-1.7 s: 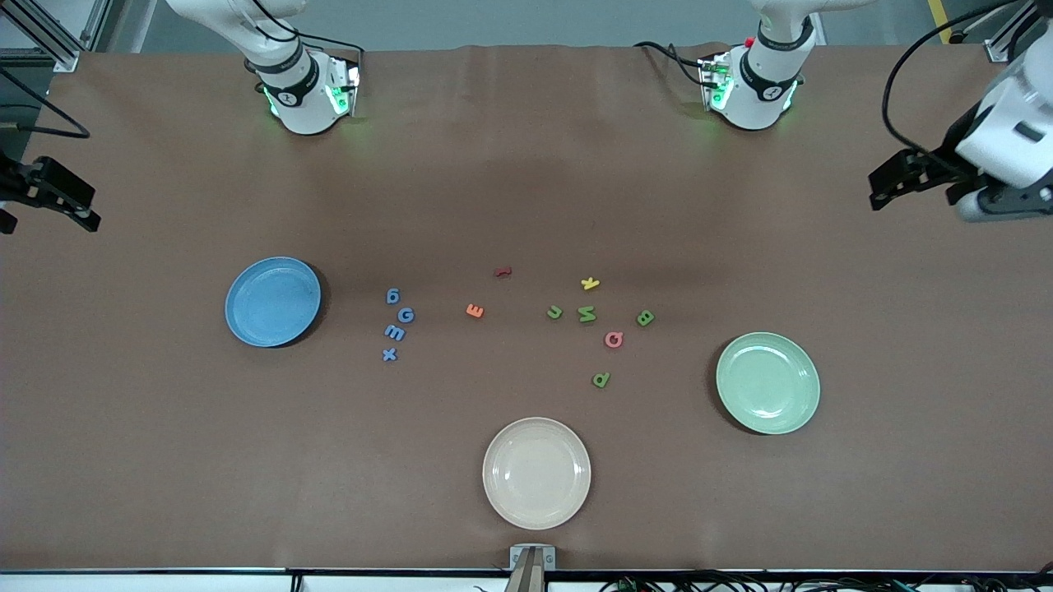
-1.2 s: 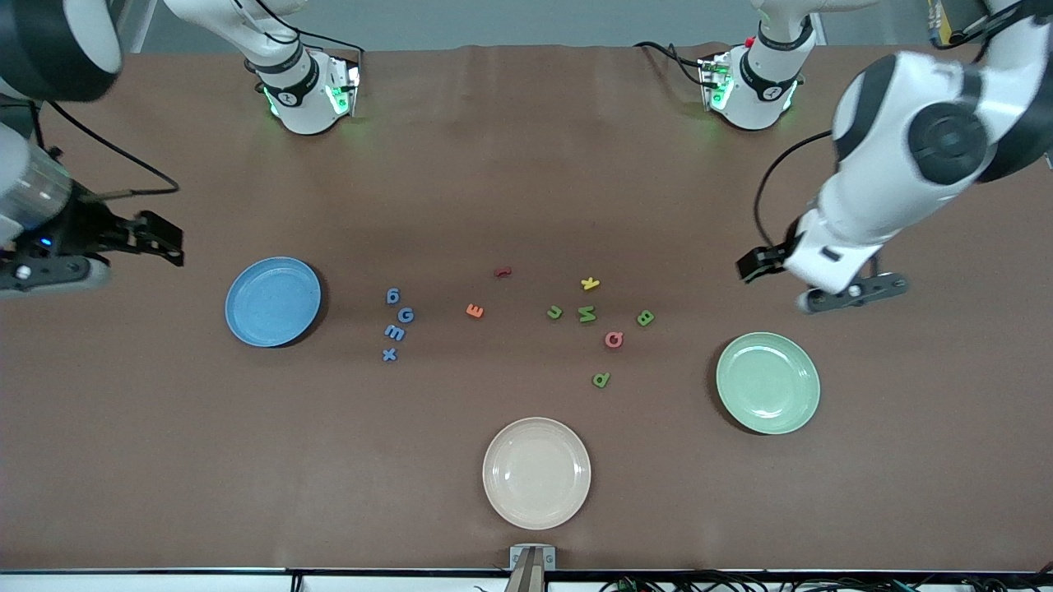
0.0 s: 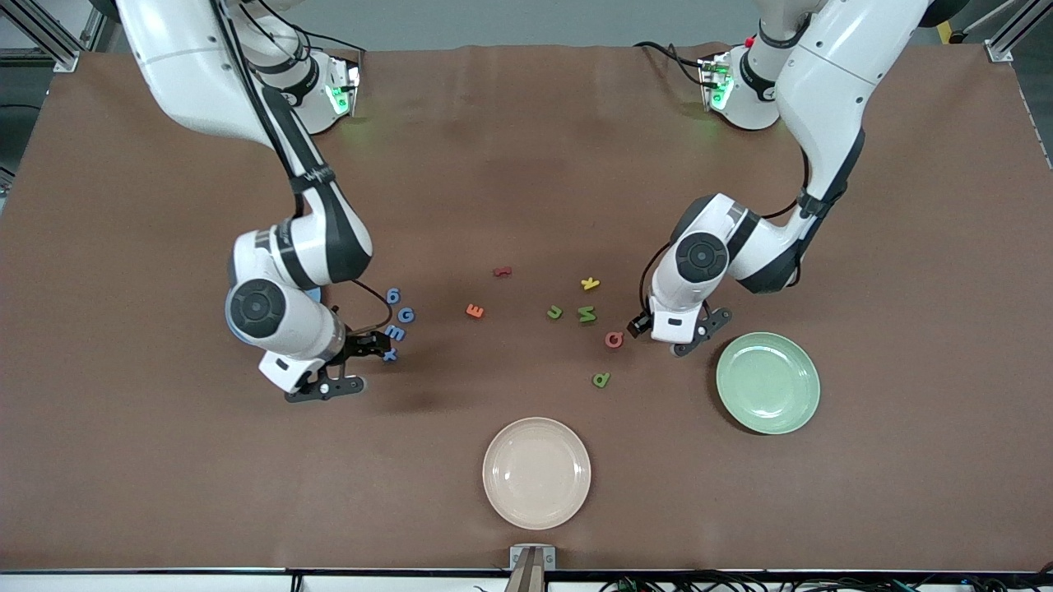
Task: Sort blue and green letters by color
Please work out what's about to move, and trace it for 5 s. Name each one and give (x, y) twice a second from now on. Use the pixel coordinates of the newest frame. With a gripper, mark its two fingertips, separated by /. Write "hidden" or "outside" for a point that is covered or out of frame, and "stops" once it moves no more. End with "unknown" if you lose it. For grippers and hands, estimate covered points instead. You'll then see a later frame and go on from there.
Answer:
green letter P: (601, 380) (601, 380) (601, 380) (601, 380) (601, 380) (601, 380) hidden hidden hidden hidden (632, 400)
robot's left gripper: (640, 328)/(667, 307) (632, 328)/(655, 308) (644, 330)/(655, 320) (730, 355)/(743, 345) (782, 374)/(800, 362) (719, 391)/(754, 363) (621, 389)/(645, 360) (594, 389)/(612, 362) (592, 386)/(608, 362) (601, 385)/(607, 376) (686, 394)/(686, 394)
robot's right gripper: (335, 360)/(380, 352) (358, 365)/(401, 356) (372, 364)/(404, 357) (379, 363)/(395, 359) (379, 361)/(390, 359) (305, 356)/(317, 352) (250, 327)/(260, 323) (258, 310)/(268, 306) (243, 313)/(277, 299) (304, 309)/(341, 306) (364, 315)/(397, 325)

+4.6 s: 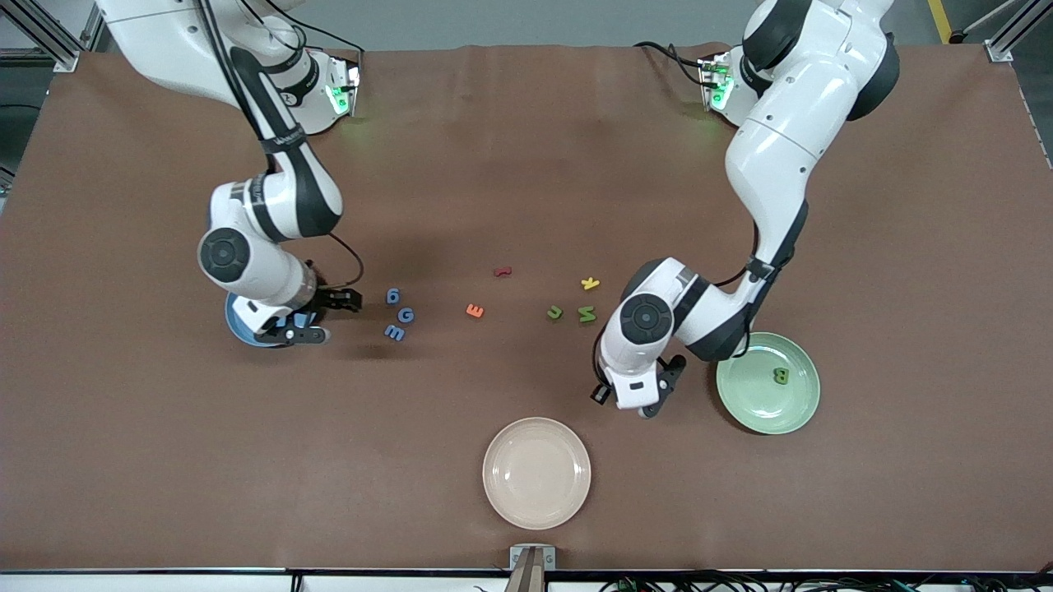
blue letter E: (395, 332) (395, 332) (395, 332) hidden hidden hidden hidden hidden hidden (290, 304) hidden
robot's left gripper: (607, 387)/(610, 380) (705, 392)/(705, 392) (783, 383)/(784, 382) (746, 388)/(771, 368) (697, 383)/(731, 352) (654, 395)/(676, 363) (633, 412)/(650, 383) (633, 413)/(646, 390) (638, 405)/(640, 401) (685, 405)/(688, 401) (754, 394)/(758, 390)
robot's right gripper: (317, 308)/(354, 308) (369, 316)/(402, 326) (386, 320)/(417, 332) (382, 327)/(408, 338) (389, 330)/(405, 337) (357, 320)/(375, 326) (288, 309)/(306, 310) (272, 303)/(290, 303) (271, 302)/(292, 301) (272, 300)/(303, 303) (317, 297)/(357, 304)

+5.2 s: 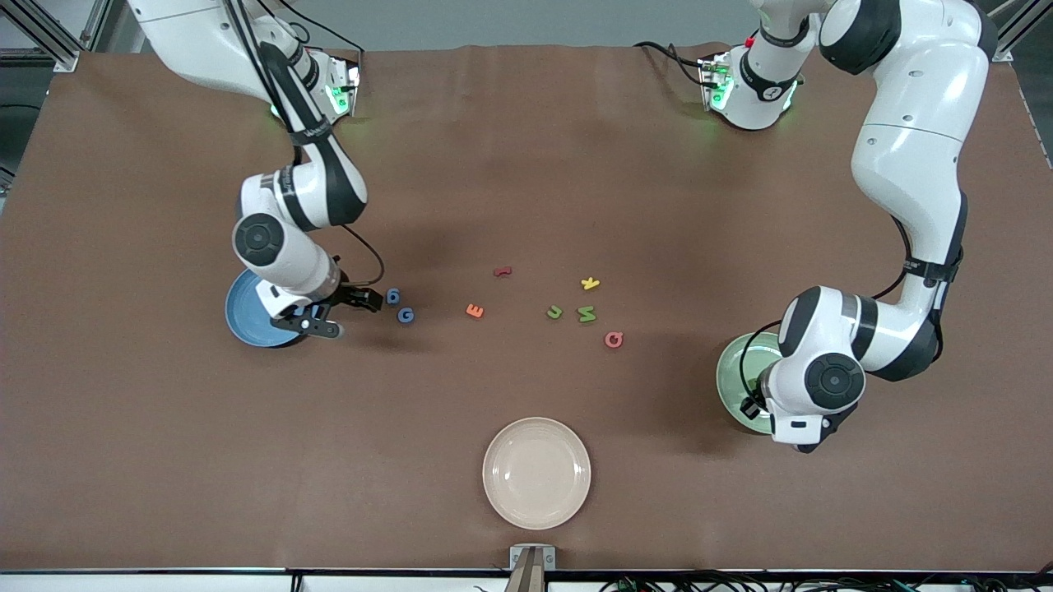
green letter N: (587, 314) (587, 314) hidden hidden hidden hidden hidden hidden hidden (760, 357) (760, 357)
robot's left gripper: (755, 394)/(765, 384) (659, 374)/(694, 347) (568, 328)/(600, 313) (572, 318)/(597, 307) (576, 315)/(589, 309) (589, 329)/(603, 320) (694, 352)/(708, 343) (768, 356)/(783, 348) (751, 362)/(786, 343) (633, 338)/(671, 315) (558, 313)/(587, 289)
robot's right gripper: (331, 300)/(372, 307) (370, 314)/(408, 321) (389, 315)/(417, 320) (394, 314)/(417, 318) (398, 315)/(413, 318) (394, 309)/(410, 312) (338, 296)/(354, 297) (280, 298)/(295, 297) (263, 297)/(278, 295) (265, 292)/(280, 290) (260, 291)/(286, 287)

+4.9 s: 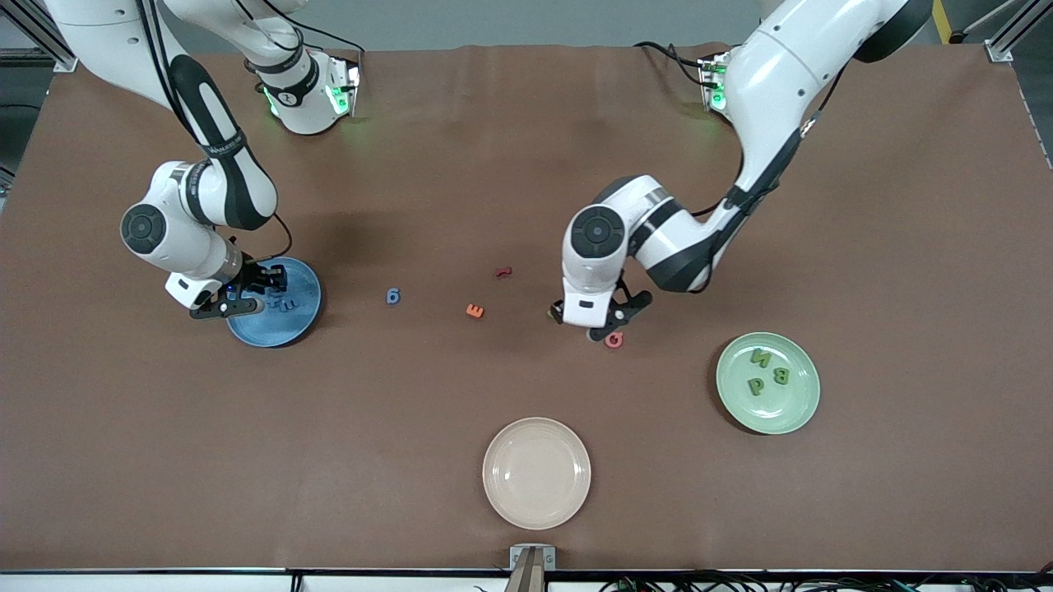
green letter u: (555, 311) hidden hidden hidden hidden hidden hidden hidden (780, 360) stops
robot's left gripper: (568, 315)/(600, 291) (545, 311)/(567, 289) (547, 315)/(567, 295) (550, 318)/(563, 304) (550, 318)/(558, 309) (600, 349)/(608, 339) (727, 360)/(738, 352) (790, 350)/(801, 343) (789, 368)/(821, 352) (850, 376)/(905, 360) (881, 310)/(949, 295)
robot's right gripper: (263, 290)/(283, 287) (263, 290)/(303, 285) (318, 280)/(359, 279) (357, 285)/(397, 284) (370, 301)/(403, 300) (380, 301)/(399, 300) (386, 301)/(398, 300) (363, 297)/(375, 296) (281, 309)/(293, 307) (242, 308)/(253, 305) (234, 307)/(247, 304)

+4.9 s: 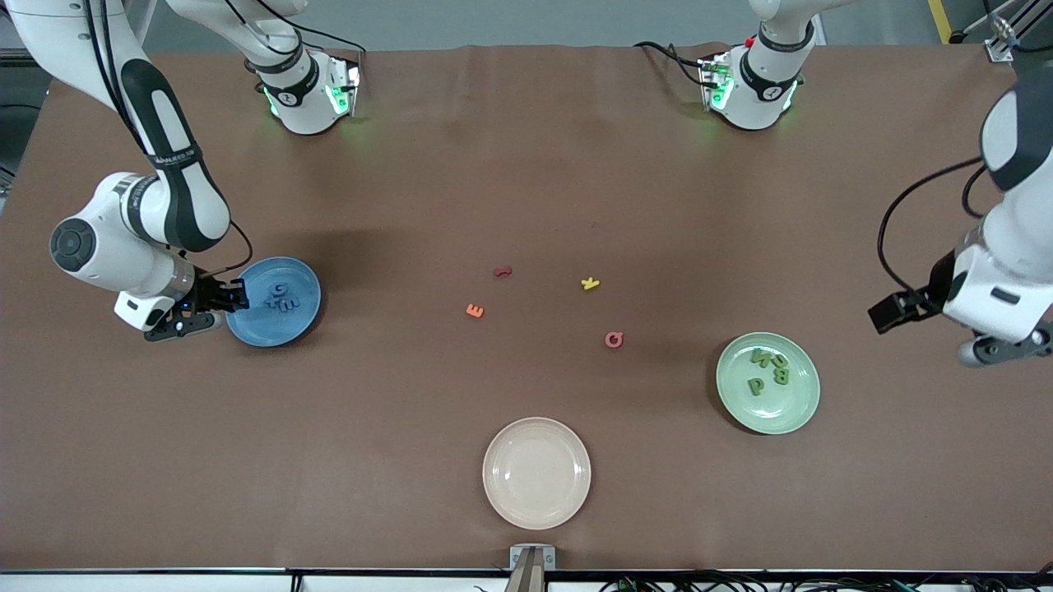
robot's left gripper: (880, 327)/(945, 311) (899, 249)/(970, 239) (914, 219)/(985, 208) (919, 215)/(990, 203) (911, 217)/(981, 207) (911, 219)/(982, 208) (912, 221)/(983, 211) (910, 227)/(981, 217) (897, 225)/(969, 217) stops
robot's right gripper: (234, 308)/(246, 305) (225, 308)/(257, 299) (204, 297)/(244, 284) (110, 257)/(162, 247) (66, 225)/(132, 221) (55, 211)/(123, 209) (18, 212)/(89, 212) (3, 215)/(77, 216) (3, 217)/(77, 216) (12, 226)/(85, 226) (11, 228)/(85, 228)

